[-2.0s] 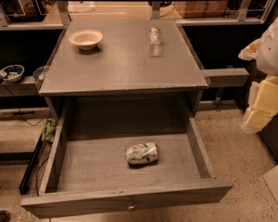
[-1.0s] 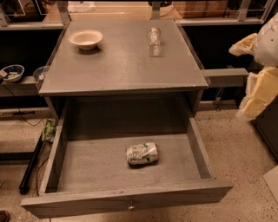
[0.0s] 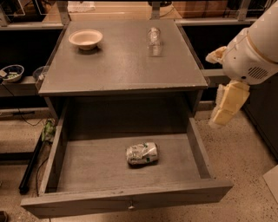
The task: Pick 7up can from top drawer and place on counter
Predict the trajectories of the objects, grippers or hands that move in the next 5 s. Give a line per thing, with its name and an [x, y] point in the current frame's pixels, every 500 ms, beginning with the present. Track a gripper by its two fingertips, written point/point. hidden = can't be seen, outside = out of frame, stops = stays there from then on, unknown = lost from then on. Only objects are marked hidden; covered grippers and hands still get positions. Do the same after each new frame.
robot gripper with yellow fingers: [213, 124]/[207, 59] [212, 123]/[206, 58] [199, 117]/[194, 56] [187, 117]/[183, 59] [183, 131]/[179, 72] [177, 143]/[174, 85] [169, 147]/[169, 94] [168, 149]/[170, 96] [160, 154]/[165, 103] [157, 156]/[160, 104] [148, 160]/[150, 104]

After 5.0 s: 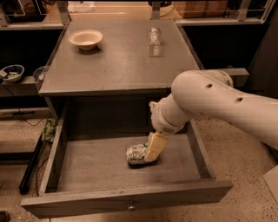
robot gripper with yellow fingers: [148, 160]/[150, 104] [146, 160]/[148, 106] [141, 163]/[144, 112] [137, 167]/[140, 118] [132, 173]/[136, 125] [134, 173]/[137, 126] [138, 173]/[142, 126] [136, 174]/[139, 127] [133, 176]/[136, 129] [133, 177]/[135, 131] [137, 177]/[140, 131]

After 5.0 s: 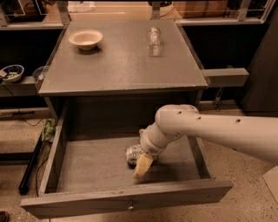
silver 7up can: [142, 153] [142, 153] [141, 154] [140, 155] [141, 154] [142, 154] [149, 141] [159, 132] [162, 127] [162, 116] [163, 88]
robot gripper with yellow fingers: [137, 177]/[140, 131] [136, 176]/[138, 134] [135, 170]/[138, 140] [135, 165]/[138, 144] [137, 165]/[139, 144] [138, 164]/[140, 144] [145, 152]/[147, 132] [153, 144]/[156, 122] [156, 140]/[159, 118] [156, 129]/[159, 107] [157, 102]/[159, 80]

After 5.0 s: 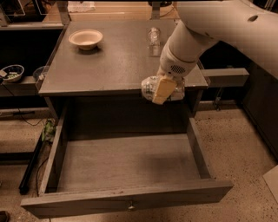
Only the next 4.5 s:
silver 7up can: [163, 88] [162, 85] [160, 79] [156, 71] [153, 64] [151, 62] [149, 63] [146, 67] stops
robot gripper with yellow fingers: [157, 102]/[159, 80] [156, 98]/[158, 77] [154, 91]/[156, 70] [151, 82]/[153, 62] [148, 75]/[150, 55] [146, 72]/[149, 54] [144, 73]/[146, 55] [142, 77]/[144, 58] stops

